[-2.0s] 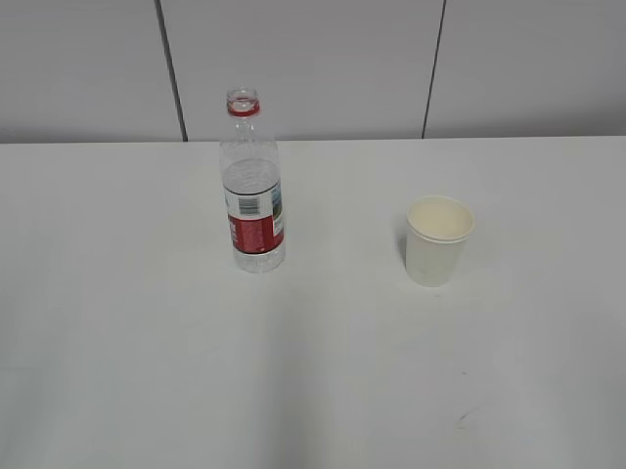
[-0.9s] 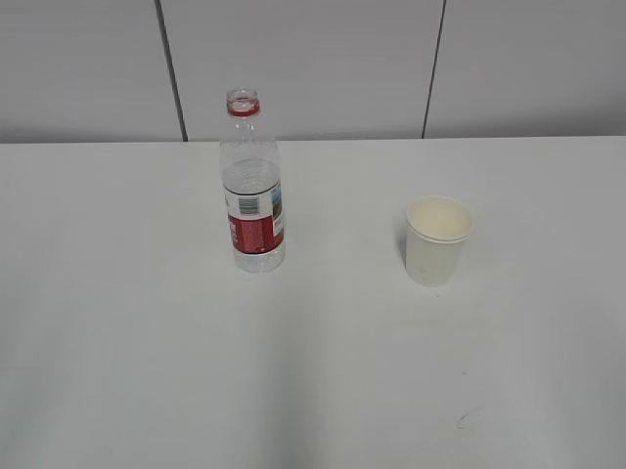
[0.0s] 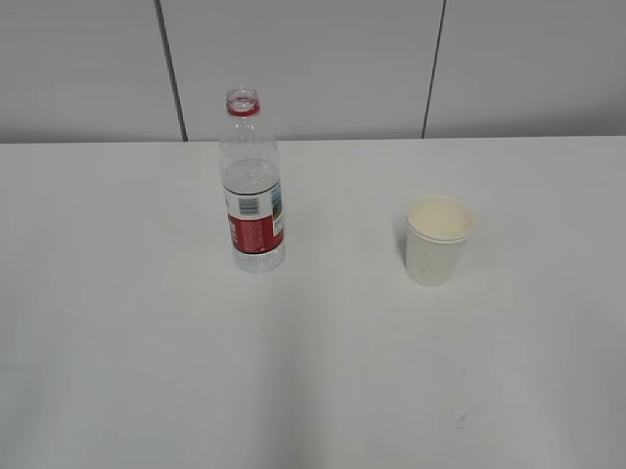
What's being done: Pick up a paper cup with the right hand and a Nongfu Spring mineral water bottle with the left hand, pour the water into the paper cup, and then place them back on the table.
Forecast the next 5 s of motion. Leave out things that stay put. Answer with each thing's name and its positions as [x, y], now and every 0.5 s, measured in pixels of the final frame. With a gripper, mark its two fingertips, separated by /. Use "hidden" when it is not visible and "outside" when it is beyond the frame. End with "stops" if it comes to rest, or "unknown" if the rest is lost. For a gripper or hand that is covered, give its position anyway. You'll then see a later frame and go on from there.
robot's left gripper: outside outside outside outside outside outside outside outside [10, 168]/[54, 180] [63, 199]/[101, 211] [91, 197]/[126, 211]
robot's right gripper: outside outside outside outside outside outside outside outside [539, 226]/[597, 203] [495, 262]/[544, 242] [466, 269]/[509, 248]

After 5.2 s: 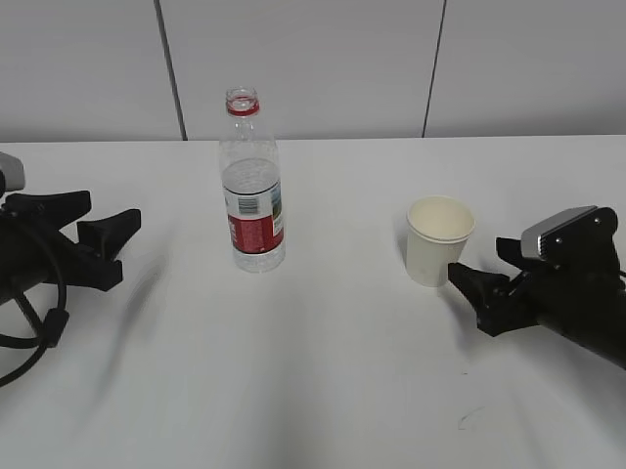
clear water bottle with red label: [251, 186] [251, 186] [251, 186] [251, 186] [251, 186] [251, 186] [251, 186] [250, 184] [248, 182] [245, 178] [242, 170]
white paper cup: [437, 240] [437, 240] [437, 240] [434, 236] [432, 235] [432, 235] [432, 234] [432, 234] [432, 234] [430, 233] [419, 231]
robot's left gripper: [96, 205]/[131, 218] [97, 203]/[132, 217] [97, 203]/[132, 217] [97, 203]/[132, 217] [106, 213]/[139, 226] [139, 198]/[173, 215] [205, 203]/[241, 223] [232, 200]/[267, 217] [239, 204]/[272, 220] [243, 206]/[268, 217] [233, 199]/[258, 215]
robot's right gripper: [454, 270]/[495, 249] [431, 273]/[467, 250] [425, 271]/[460, 247] [417, 261]/[451, 237] [412, 258]/[443, 235] [414, 256]/[441, 236] [414, 256]/[441, 236] [414, 256]/[441, 236] [414, 256]/[441, 236] [412, 258]/[439, 238] [402, 251]/[426, 228]

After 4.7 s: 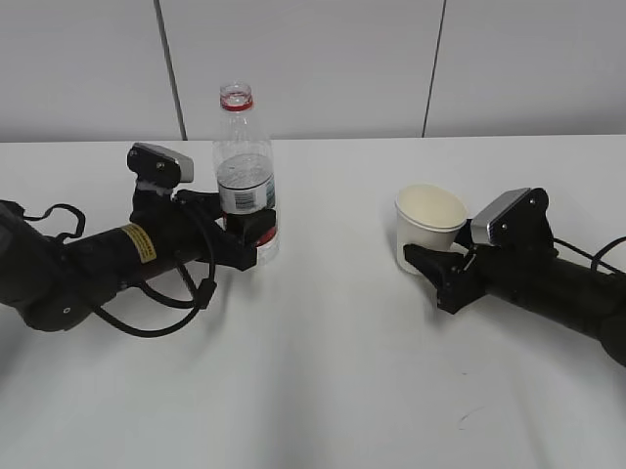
clear water bottle with red label: [245, 178] [239, 164] [233, 150] [230, 141] [226, 134] [225, 130] [225, 141] [222, 137] [222, 135] [225, 140] [223, 144]
white paper cup: [427, 230] [411, 232] [372, 231] [362, 229] [354, 224] [345, 213] [334, 213] [330, 219] [328, 223] [325, 226] [323, 230]
robot's left gripper: [242, 205]/[267, 217] [228, 190]/[254, 207] [218, 168]/[241, 191] [204, 154]/[225, 180] [206, 135]/[222, 165] [201, 123]/[215, 155] [207, 133]/[214, 167] [199, 120]/[204, 155] [209, 116]/[210, 152] [209, 117]/[208, 152] [204, 117]/[200, 152]
robot's right gripper: [409, 251]/[435, 229] [395, 256]/[419, 231] [356, 254]/[379, 228] [344, 259]/[366, 232] [343, 249]/[364, 223] [333, 234]/[352, 209] [320, 237]/[339, 211] [317, 244]/[335, 218] [318, 244]/[336, 217] [317, 248]/[335, 220] [315, 254]/[331, 226]

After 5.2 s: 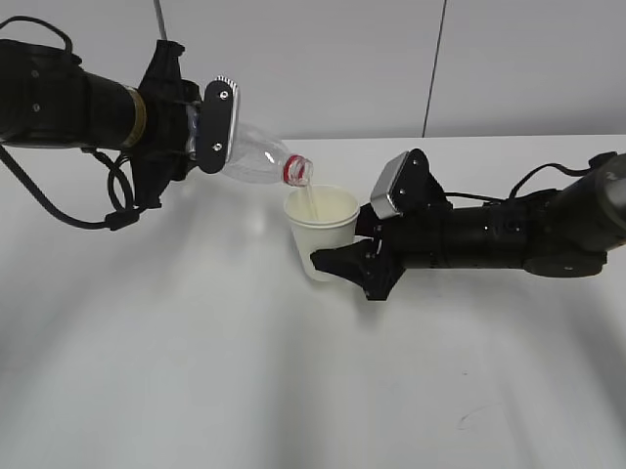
clear water bottle with red label: [220, 146] [218, 148] [217, 148] [218, 150] [220, 151] [228, 153] [229, 152] [238, 136] [238, 106] [223, 102] [214, 123]
white paper cup: [323, 233] [320, 237] [320, 239] [320, 239] [320, 239] [320, 240] [319, 240] [324, 217] [350, 179] [394, 158] [411, 165]
robot's left gripper: [204, 116]/[199, 151] [202, 116]/[195, 149] [203, 115]/[195, 149] [203, 115]/[195, 148] [210, 116]/[202, 149] [215, 117]/[206, 149] [214, 117]/[206, 150] [214, 122]/[218, 155] [209, 118]/[229, 143] [206, 132]/[232, 149] [206, 157]/[233, 168]
robot's right gripper: [315, 258]/[330, 228] [313, 263]/[326, 233] [313, 265]/[326, 235] [313, 265]/[326, 235] [313, 265]/[326, 235] [313, 266]/[326, 235] [312, 268]/[325, 237] [312, 242]/[329, 214] [336, 197]/[359, 175] [377, 174]/[402, 157] [395, 185]/[423, 169]

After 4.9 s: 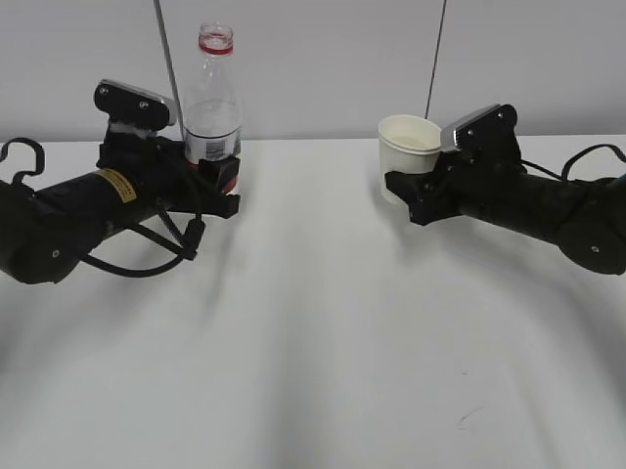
clear water bottle with red label: [213, 118] [216, 146] [220, 162] [226, 174] [232, 185] stops
white paper cup: [410, 160] [419, 190] [420, 206] [417, 216] [415, 226] stops
robot's left gripper: [205, 153]/[232, 164] [210, 175]/[236, 184] [226, 199]/[250, 209] [228, 205]/[253, 217] [232, 213]/[255, 224] [227, 232]/[259, 249] [180, 241]/[215, 256] [105, 223]/[145, 234] [57, 214]/[101, 222] [37, 198]/[82, 206] [8, 217]/[55, 226]
robot's right gripper: [392, 178]/[419, 162] [402, 214]/[430, 197] [399, 238]/[427, 221] [398, 245]/[425, 227] [398, 246]/[425, 228] [394, 262]/[431, 238] [423, 262]/[465, 244] [476, 245]/[523, 237] [514, 224]/[563, 222] [531, 198]/[580, 197] [538, 219]/[589, 218]

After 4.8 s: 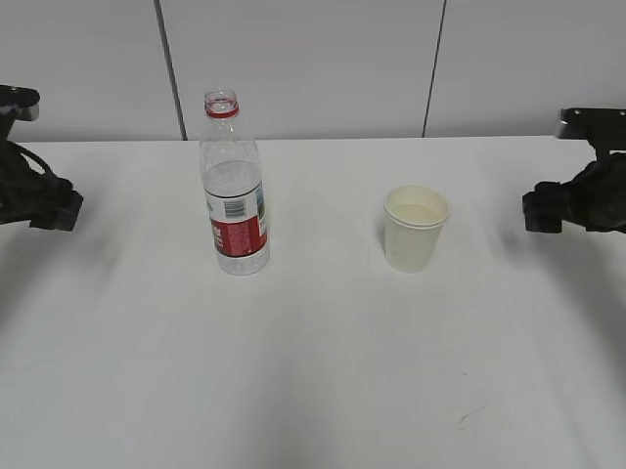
robot's left gripper: [18, 208]/[64, 216] outside/[35, 236] outside/[16, 248] outside outside outside outside outside outside outside outside
robot's right gripper: [533, 221]/[583, 221] [551, 207]/[603, 202] [554, 205]/[606, 199] [580, 186]/outside [602, 229]/outside outside outside outside outside outside outside

